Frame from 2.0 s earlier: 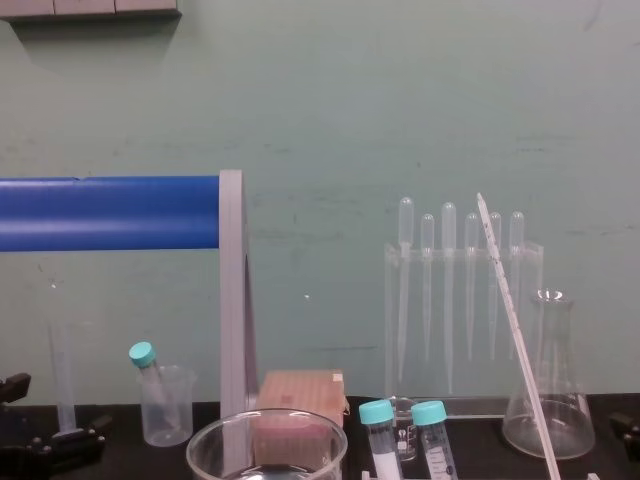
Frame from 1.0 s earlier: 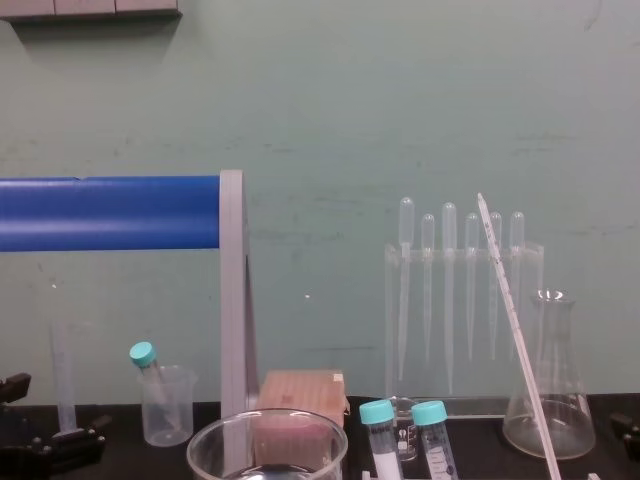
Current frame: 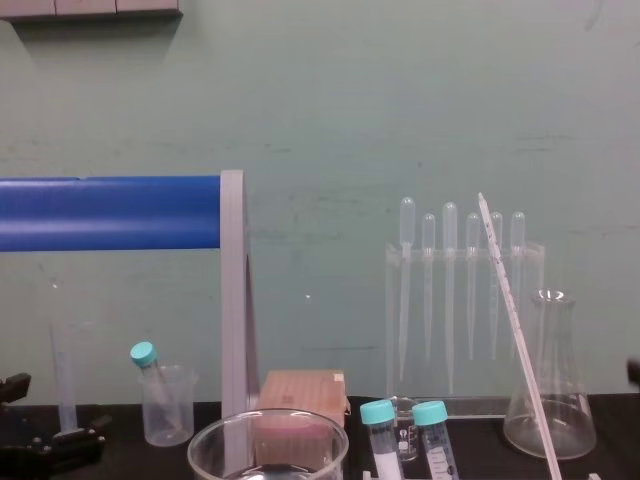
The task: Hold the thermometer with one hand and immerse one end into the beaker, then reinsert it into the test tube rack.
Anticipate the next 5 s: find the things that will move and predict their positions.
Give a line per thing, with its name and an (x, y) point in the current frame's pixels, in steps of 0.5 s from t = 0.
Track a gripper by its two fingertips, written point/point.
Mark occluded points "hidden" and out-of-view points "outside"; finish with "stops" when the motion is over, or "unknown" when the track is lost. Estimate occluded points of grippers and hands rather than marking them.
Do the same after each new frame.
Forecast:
glass thermometer with red bulb: (536, 405) (536, 405) (536, 405) (536, 405) (536, 405) (536, 405) (536, 405) (536, 405) (536, 403) (538, 395) (540, 386)
right gripper: (629, 370)/(638, 374) (611, 213)/(638, 236) (557, 207)/(600, 233) (494, 240)/(549, 264) (465, 258)/(525, 280) (458, 266)/(517, 285) (457, 268)/(515, 286) (462, 270)/(510, 284) (474, 271)/(497, 278) (481, 263)/(500, 268) (488, 255)/(503, 259)

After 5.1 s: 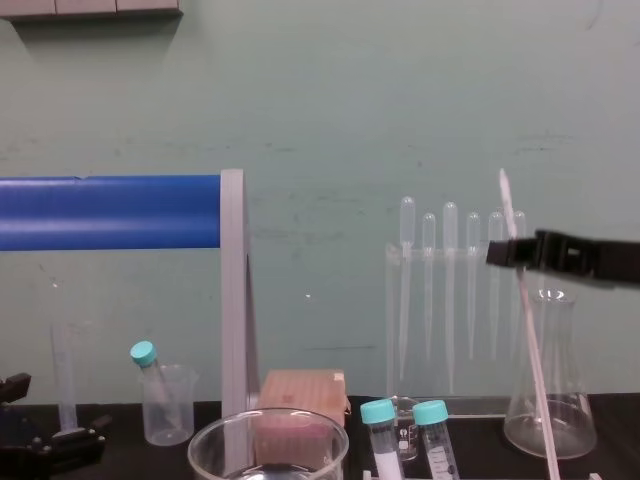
glass thermometer with red bulb: (540, 384) (511, 237) (448, 148) (337, 146) (271, 231) (256, 294) (255, 320) stops
right gripper: (489, 253)/(504, 257) (480, 111)/(495, 118) (430, 19)/(445, 25) (321, 0)/(334, 0) (237, 92)/(252, 100) (215, 168)/(229, 174) (212, 199)/(226, 203) stops

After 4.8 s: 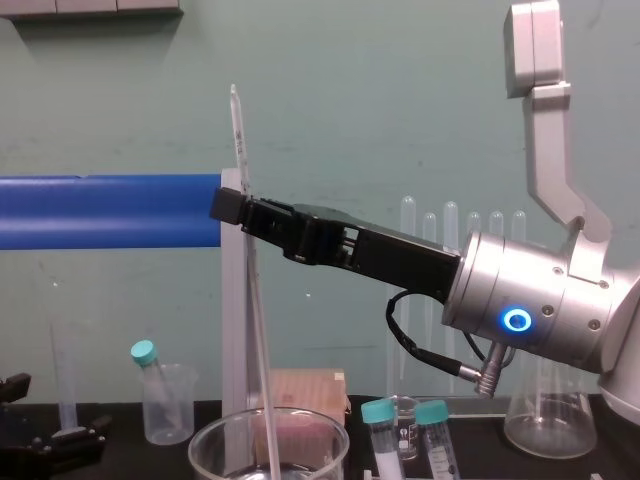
glass thermometer with red bulb: (259, 322) (259, 322) (259, 322) (259, 322) (259, 322) (259, 322) (259, 322) (259, 322) (259, 322) (256, 305) (254, 238)
right gripper: (214, 203)/(229, 206) (214, 203)/(229, 206) (214, 203)/(229, 206) (214, 203)/(229, 206) (214, 203)/(229, 206) (214, 203)/(229, 206) (214, 203)/(229, 206) (214, 203)/(229, 206) (214, 203)/(229, 206) (211, 187)/(226, 191) (210, 113)/(226, 120)

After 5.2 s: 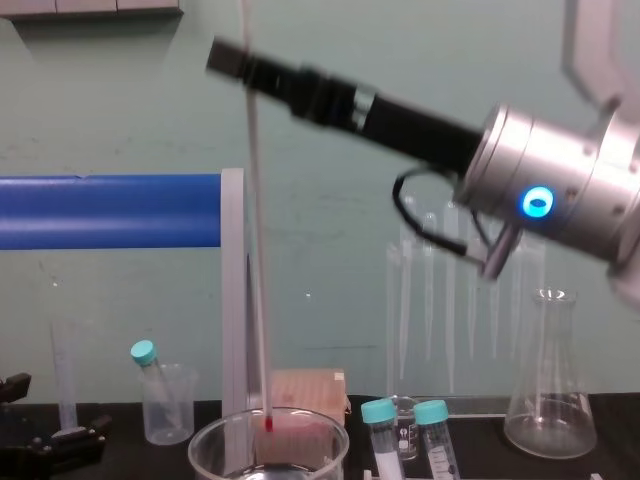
glass thermometer with red bulb: (256, 187) (379, 64) (487, 108) (591, 193) (574, 238) (557, 282) (547, 320) (547, 348) (547, 371) (547, 372) (526, 382)
right gripper: (212, 54)/(228, 63) (349, 9)/(363, 11) (458, 25)/(472, 29) (561, 57)/(575, 65) (540, 107)/(554, 113) (519, 157)/(533, 162) (504, 198)/(518, 202) (500, 225)/(514, 228) (496, 247)/(510, 249) (495, 247)/(511, 249) (486, 247)/(511, 246)

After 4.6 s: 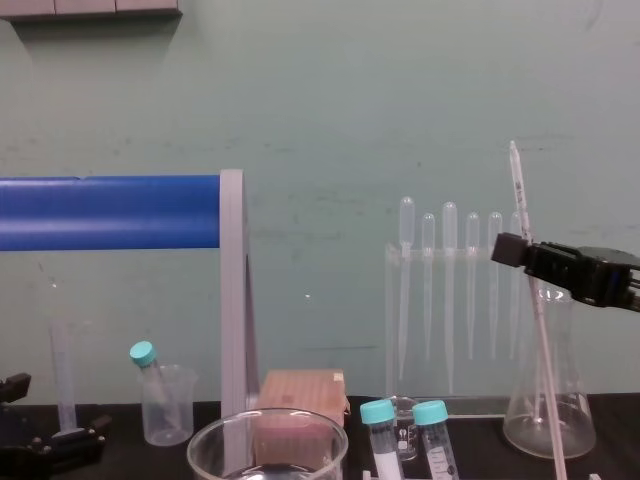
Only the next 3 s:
glass thermometer with red bulb: (547, 372) (520, 385) (504, 393) stops
right gripper: (495, 247)/(511, 249) (483, 247)/(511, 245) (476, 247)/(513, 243) (516, 268)/(557, 269) (578, 346)/(628, 355) (571, 380)/(636, 381) (569, 383)/(637, 382)

